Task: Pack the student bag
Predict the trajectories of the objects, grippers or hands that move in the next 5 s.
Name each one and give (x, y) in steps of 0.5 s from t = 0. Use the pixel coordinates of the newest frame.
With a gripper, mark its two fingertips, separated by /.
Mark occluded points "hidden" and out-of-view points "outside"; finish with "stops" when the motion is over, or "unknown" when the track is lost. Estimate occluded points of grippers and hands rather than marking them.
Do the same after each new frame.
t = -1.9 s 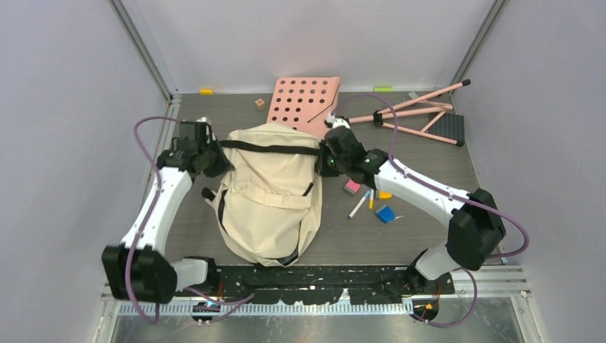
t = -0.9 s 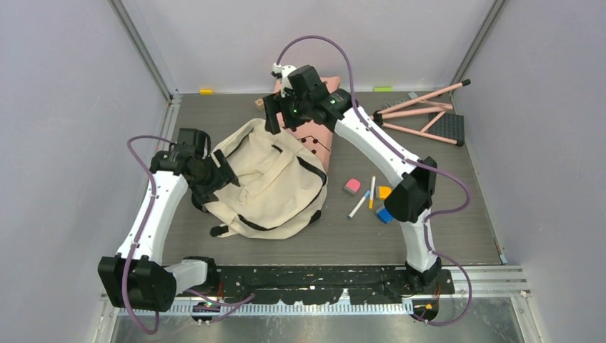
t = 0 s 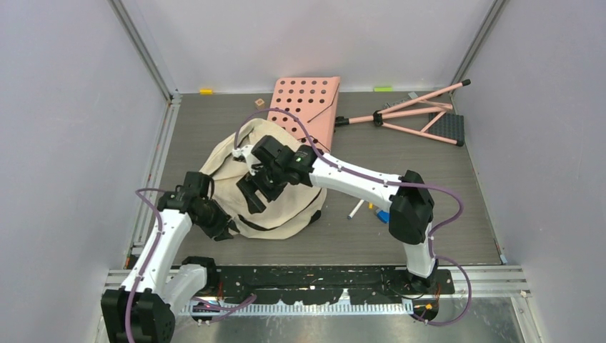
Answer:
robot's left gripper: (233, 235)/(238, 231) (233, 235)/(237, 230) (233, 225)/(241, 214) (233, 229)/(236, 224) (235, 234)/(237, 232) (236, 233)/(236, 233) (236, 232)/(236, 231) (230, 231)/(237, 222) (235, 178)/(254, 170) (294, 178)/(319, 185) (291, 183)/(294, 184)
robot's right gripper: (251, 212)/(265, 196) (252, 225)/(263, 209) (261, 229)/(270, 213) (260, 233)/(270, 216) (269, 223)/(271, 219) (260, 195)/(260, 194) (261, 188)/(261, 188) (250, 181)/(260, 172) (297, 117)/(320, 113) (314, 151)/(335, 149) (308, 157)/(326, 155)

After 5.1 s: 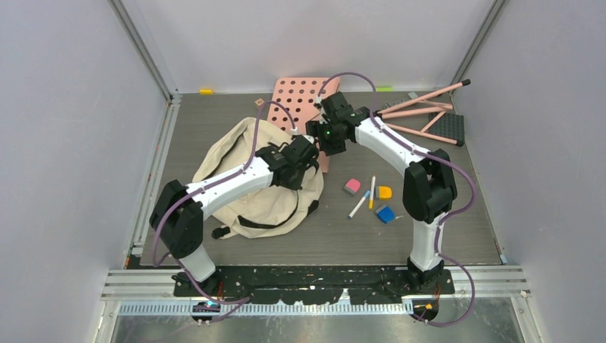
cream backpack: (261, 181) (256, 184) (256, 191) stops
robot's left gripper: (291, 183)/(293, 184) (268, 182)/(269, 182) (241, 190)/(241, 190) (251, 189)/(251, 189) (254, 187)/(254, 187) (255, 187)/(255, 187) (237, 169)/(262, 160) (228, 134)/(254, 138) (244, 122)/(265, 125) (263, 132)/(266, 133) (245, 136)/(245, 136)
robot's right gripper: (308, 157)/(325, 155) (309, 158)/(310, 158) (312, 176)/(312, 176) (299, 166)/(312, 162) (294, 183)/(302, 180) (293, 180)/(298, 177) (304, 178)/(304, 178) (304, 178)/(304, 178) (305, 179)/(305, 179) (308, 177)/(308, 177) (314, 173)/(314, 173)

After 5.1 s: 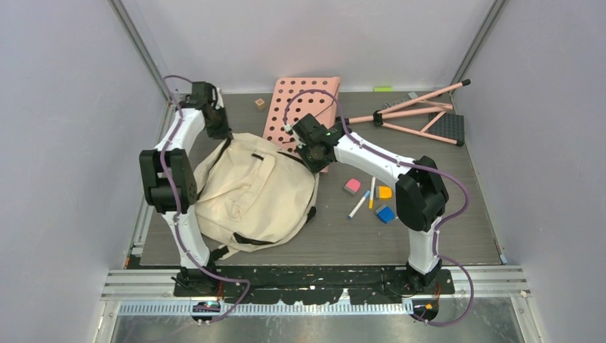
cream backpack: (254, 191) (244, 200) (241, 203) (241, 204) (241, 204) (241, 204) (242, 202) (238, 194) (233, 193) (229, 193) (224, 196)
robot's left gripper: (231, 137)/(231, 137) (199, 156)/(200, 156) (177, 160)/(197, 152) (252, 139)/(267, 142) (265, 144)/(277, 148) (274, 151)/(276, 151) (268, 146)/(269, 146) (237, 132)/(237, 132) (224, 130)/(224, 130) (208, 132)/(208, 132) (182, 147)/(183, 147)
robot's right gripper: (315, 170)/(315, 170) (309, 163)/(309, 163) (300, 160)/(300, 160) (299, 159)/(299, 159) (298, 159)/(298, 159) (298, 159)/(298, 159) (297, 158)/(297, 158) (293, 154)/(293, 154) (286, 153)/(286, 153) (286, 151)/(286, 151) (288, 167)/(288, 167)

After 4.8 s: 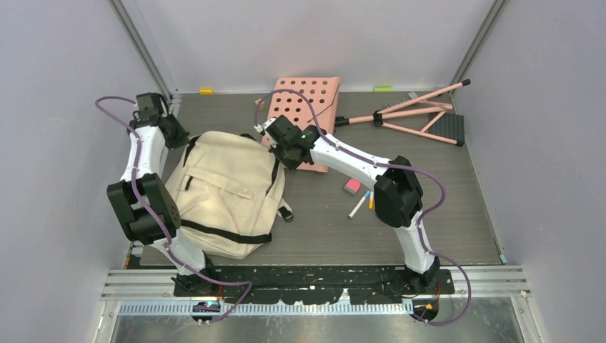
robot's left gripper: (187, 142)/(187, 142) (177, 147)/(189, 140) (238, 125)/(250, 128) (254, 145)/(265, 149) (251, 148)/(264, 156) (257, 151)/(258, 151) (255, 143)/(255, 143) (246, 140)/(248, 140) (228, 135)/(238, 126) (265, 154)/(274, 141) (275, 153)/(275, 153)
robot's right gripper: (292, 164)/(292, 164) (291, 170)/(291, 170) (293, 169)/(293, 169) (294, 169)/(294, 169) (294, 169)/(294, 169) (294, 169)/(294, 169) (285, 168)/(285, 168) (279, 163)/(279, 163) (285, 172)/(285, 172) stops

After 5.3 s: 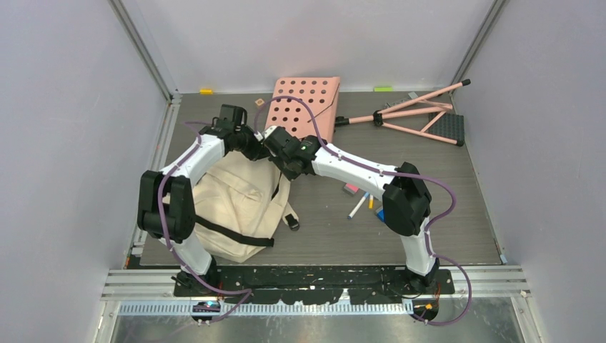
cream backpack: (232, 202) (235, 194) (234, 193) (236, 190) (235, 191) (239, 194) stops
robot's left gripper: (275, 153)/(275, 152) (276, 146)/(276, 145) (276, 143)/(277, 143) (267, 134)/(269, 131) (269, 138)/(278, 127) (284, 152)/(290, 146) (290, 160)/(291, 158) (293, 159)/(294, 159) (292, 159)/(292, 159) (291, 157)/(291, 156) (286, 149)/(288, 147)
robot's right gripper: (292, 172)/(292, 172) (288, 173)/(288, 173) (287, 173)/(287, 173) (294, 162)/(294, 162) (296, 169)/(296, 169) (297, 169)/(297, 169) (298, 170)/(298, 170) (295, 179)/(295, 179) (295, 184)/(295, 184) (294, 180)/(294, 180) (272, 183)/(279, 175)

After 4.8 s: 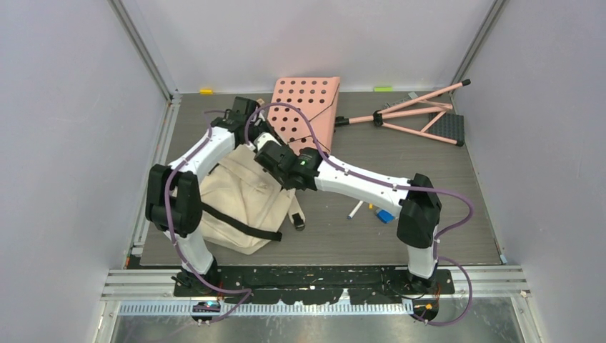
robot's left gripper: (291, 152)/(292, 152) (273, 138)/(283, 131) (277, 159)/(285, 157) (285, 167)/(290, 166) (286, 170)/(292, 169) (292, 170)/(292, 170) (289, 168)/(289, 168) (287, 170)/(287, 170) (288, 173)/(288, 173) stops
robot's right gripper: (288, 177)/(290, 175) (284, 173)/(302, 161) (315, 163)/(336, 158) (310, 162)/(330, 159) (300, 167)/(320, 163) (295, 171)/(314, 169) (296, 171)/(306, 171) (304, 170)/(305, 170) (295, 152)/(311, 152) (284, 152)/(295, 152) (289, 142)/(290, 142)

